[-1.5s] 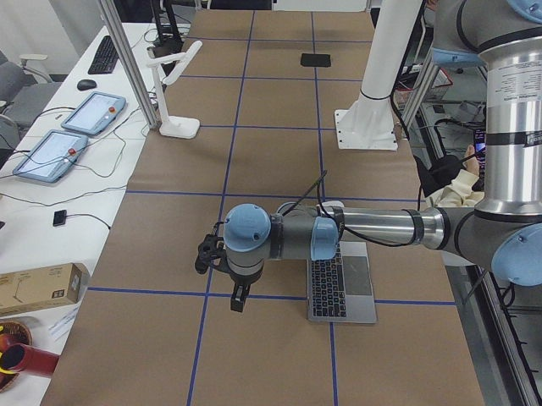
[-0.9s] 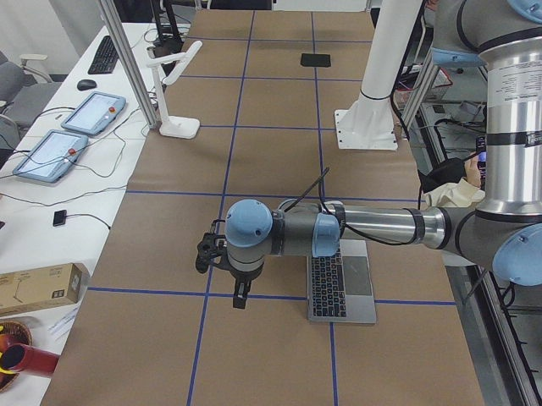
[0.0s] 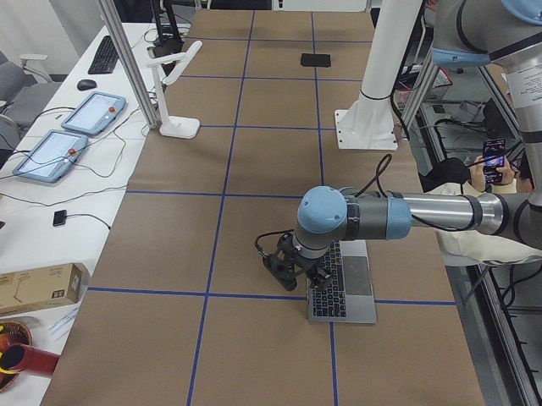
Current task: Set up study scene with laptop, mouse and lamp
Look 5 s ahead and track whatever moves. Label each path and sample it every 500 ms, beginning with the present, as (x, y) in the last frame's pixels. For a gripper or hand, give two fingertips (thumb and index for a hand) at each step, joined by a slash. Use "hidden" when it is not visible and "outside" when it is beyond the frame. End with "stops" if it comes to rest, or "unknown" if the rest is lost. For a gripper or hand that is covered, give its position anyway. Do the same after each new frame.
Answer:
grey laptop: (333, 271) (333, 271) (333, 271) (333, 271) (333, 271) (330, 270) (326, 270) (321, 270) (296, 245) (274, 211) (252, 176)
hand on the right: (497, 169)/(506, 157) (496, 170)/(506, 157) (495, 170)/(506, 157) (496, 171)/(507, 157) (501, 173)/(508, 157) (500, 174)/(505, 156) (494, 174)/(500, 154) (489, 175)/(496, 152) outside outside (497, 180)/(506, 156)
robot's left gripper: (311, 285)/(288, 261) (320, 288)/(290, 272) (326, 303)/(295, 292) (321, 296)/(290, 288) (311, 284)/(281, 277) (310, 275)/(281, 268) (306, 272)/(288, 268) (295, 262)/(293, 262) (275, 232)/(273, 231) (244, 194)/(242, 194) (228, 146)/(226, 146)

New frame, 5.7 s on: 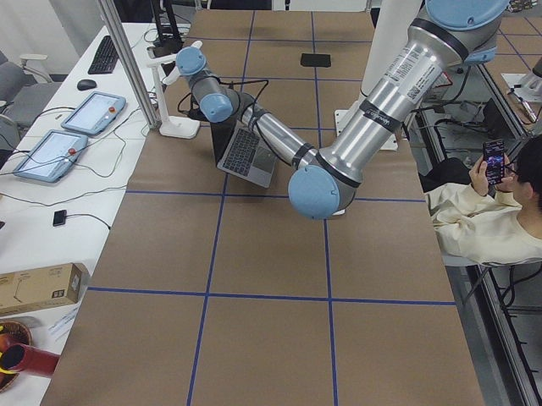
grey laptop: (241, 144) (233, 137) (225, 129) stops
robot's left gripper: (220, 114)/(218, 114) (209, 110)/(207, 110) (205, 106)/(204, 106) (212, 106)/(211, 105) (224, 112)/(213, 107) (216, 120)/(195, 108) (201, 144)/(182, 125) (200, 199)/(193, 173) (215, 248)/(218, 220) (233, 263)/(239, 234) (233, 266)/(240, 237)
robot's right gripper: (288, 12)/(287, 7) (288, 12)/(287, 7) (287, 13)/(287, 7) (288, 13)/(287, 7) (288, 13)/(288, 8) (289, 13)/(288, 8) (291, 18)/(292, 14) (290, 21)/(292, 18) (296, 35)/(297, 33) (302, 46)/(304, 44) (310, 54)/(311, 51)

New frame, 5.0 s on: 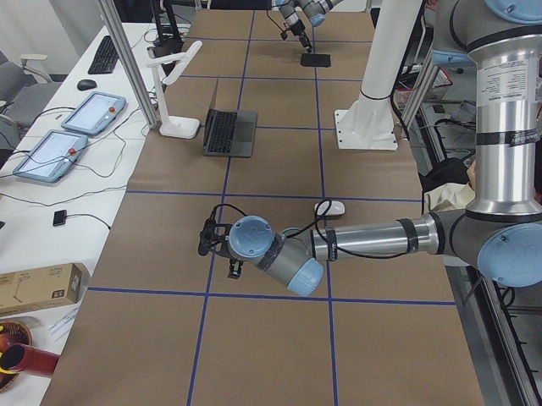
black mouse pad: (315, 60) (315, 60) (315, 61) (311, 61) (296, 56) (275, 48) (254, 40) (243, 39) (242, 46) (242, 56) (243, 68)
robot's left gripper: (233, 266)/(240, 237) (233, 266)/(241, 236) (234, 267)/(242, 237) (235, 270)/(243, 240) (235, 277)/(244, 247) (235, 279)/(244, 249) (235, 281)/(245, 250) (235, 281)/(245, 251) (235, 284)/(245, 253) stops
robot's right gripper: (310, 54)/(311, 51) (317, 60)/(317, 55) (319, 61)/(319, 58) (317, 59)/(317, 59) (300, 53)/(300, 53) (275, 48)/(275, 48) (255, 39)/(255, 39) (251, 40)/(251, 40) (252, 48)/(252, 48) (250, 50)/(250, 50) (248, 52)/(250, 46)

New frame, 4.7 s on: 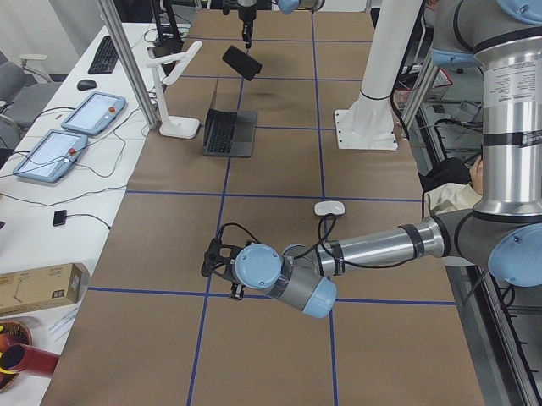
black mouse pad: (241, 63) (244, 73) (248, 84) (251, 94) stops
white computer mouse: (329, 208) (329, 208) (329, 208) (329, 208) (329, 208) (329, 208) (330, 207) (330, 204) (327, 197) (306, 164) (284, 131)
robot's left gripper: (235, 286)/(245, 255) (235, 287)/(245, 257) (243, 290)/(244, 259) (273, 257)/(267, 230) (296, 225)/(289, 203) (318, 219)/(313, 200) (331, 218)/(327, 199) (332, 215)/(330, 203) (332, 207)/(330, 195) (305, 171)/(303, 159) (279, 127)/(279, 117)
robot's right gripper: (249, 51)/(249, 49) (248, 53)/(251, 43) (258, 57)/(259, 45) (264, 45)/(262, 32) (264, 28)/(260, 16) (265, 25)/(261, 14) (265, 25)/(261, 14) (265, 25)/(261, 14) (265, 26)/(261, 15) (265, 27)/(262, 16) (267, 30)/(264, 20)

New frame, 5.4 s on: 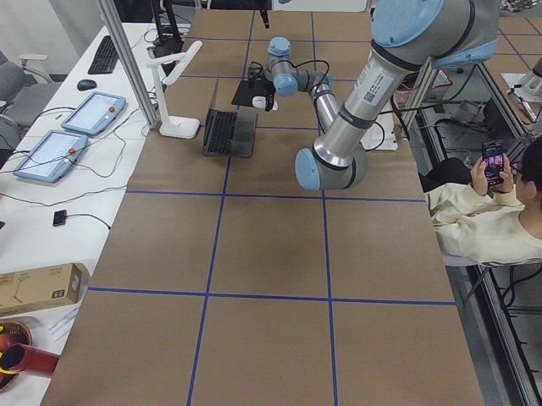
white computer mouse: (265, 103) (261, 95) (257, 86) (255, 82) (255, 83) (254, 88) (253, 93) stops
robot's left gripper: (267, 112)/(267, 102) (262, 100)/(263, 90) (261, 93)/(261, 84) (255, 90)/(256, 81) (256, 91)/(257, 82) (257, 88)/(258, 76) (250, 79)/(252, 65) (241, 105)/(243, 89) (228, 155)/(230, 139) (206, 225)/(212, 204) (194, 290)/(202, 261)
robot's right gripper: (268, 30)/(266, 21) (270, 30)/(267, 21) (272, 29)/(270, 21) (271, 30)/(270, 20) (270, 30)/(269, 21) (267, 30)/(266, 20) (266, 29)/(265, 20) (265, 29)/(265, 20) (263, 24)/(263, 14) (263, 13)/(264, 3) (266, 12)/(266, 3)

